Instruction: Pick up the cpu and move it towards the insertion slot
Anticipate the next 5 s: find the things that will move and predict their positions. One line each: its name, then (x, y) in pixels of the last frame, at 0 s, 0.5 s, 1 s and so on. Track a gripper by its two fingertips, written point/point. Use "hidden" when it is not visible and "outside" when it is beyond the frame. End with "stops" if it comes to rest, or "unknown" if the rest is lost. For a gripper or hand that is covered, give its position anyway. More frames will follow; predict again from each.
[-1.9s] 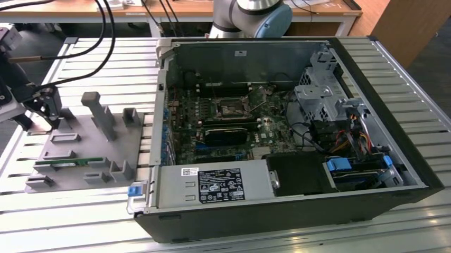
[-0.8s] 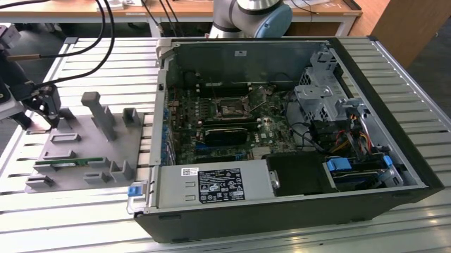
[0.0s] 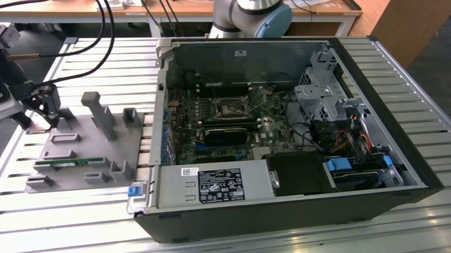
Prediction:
square silver CPU chip: (38, 124) (37, 123) (36, 122) (34, 121) (34, 121) (33, 120) stops
black two-finger gripper: (25, 126)/(54, 125) (24, 125)/(53, 124) (23, 124)/(51, 123) (22, 123)/(50, 121) (21, 122)/(50, 121) (20, 121)/(50, 120) (20, 121)/(49, 119) stops

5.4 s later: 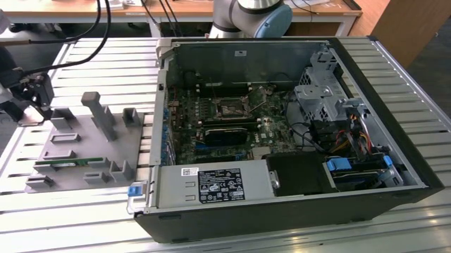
square silver CPU chip: (30, 117) (29, 115) (27, 113) (26, 111) (24, 110) (22, 108) (20, 106) (18, 104) (14, 101) (11, 97) (8, 93)
black two-finger gripper: (17, 118)/(47, 117) (15, 116)/(46, 115) (13, 115)/(44, 113) (12, 113)/(42, 111) (10, 111)/(41, 110) (8, 109)/(39, 108) (6, 108)/(38, 106) (4, 105)/(35, 104) (1, 102)/(32, 100) (0, 98)/(29, 96) (0, 95)/(27, 93)

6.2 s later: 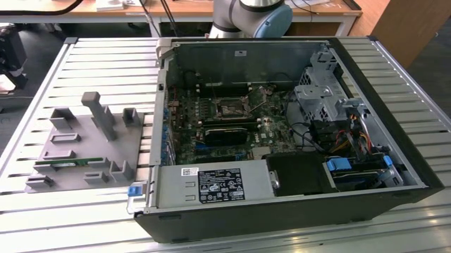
square silver CPU chip: (1, 85) (0, 82) (0, 79) (0, 76) (0, 74) (0, 72) (3, 71) (7, 70) (11, 68) (15, 68) (18, 67)
black two-finger gripper: (0, 87)/(20, 85) (0, 84)/(18, 82) (0, 81)/(16, 79) (0, 78)/(13, 76) (0, 76)/(12, 74) (0, 74)/(15, 72) (0, 73)/(20, 71) (0, 72)/(26, 70) (0, 71)/(30, 68) (2, 70)/(33, 68) (5, 69)/(37, 67)

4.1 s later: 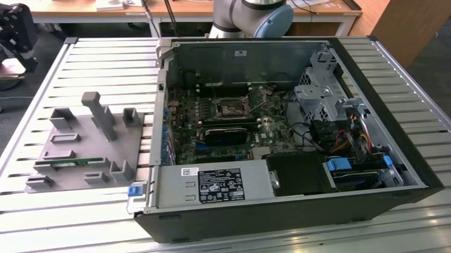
square silver CPU chip: (12, 68) (16, 67) (19, 67) (23, 66) (27, 66) (30, 65) (34, 65) (39, 65) (44, 65) (50, 64) (56, 64)
black two-finger gripper: (0, 70)/(30, 68) (3, 70)/(34, 67) (5, 69)/(38, 67) (8, 68)/(42, 66) (12, 68)/(46, 66) (16, 67)/(49, 65) (20, 67)/(53, 65) (25, 66)/(58, 65) (30, 66)/(62, 65) (36, 66)/(68, 64) (41, 65)/(74, 64)

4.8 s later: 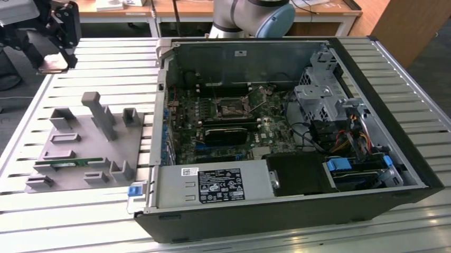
square silver CPU chip: (54, 64) (59, 64) (64, 63) (69, 63) (73, 63) (78, 62) (82, 62) (87, 61) (91, 61) (96, 61) (101, 60)
black two-finger gripper: (39, 65)/(72, 64) (44, 65)/(77, 64) (49, 65)/(82, 63) (54, 65)/(87, 63) (59, 64)/(91, 63) (64, 64)/(96, 62) (68, 63)/(100, 62) (73, 63)/(104, 61) (77, 62)/(108, 61) (82, 62)/(113, 61) (87, 62)/(117, 61)

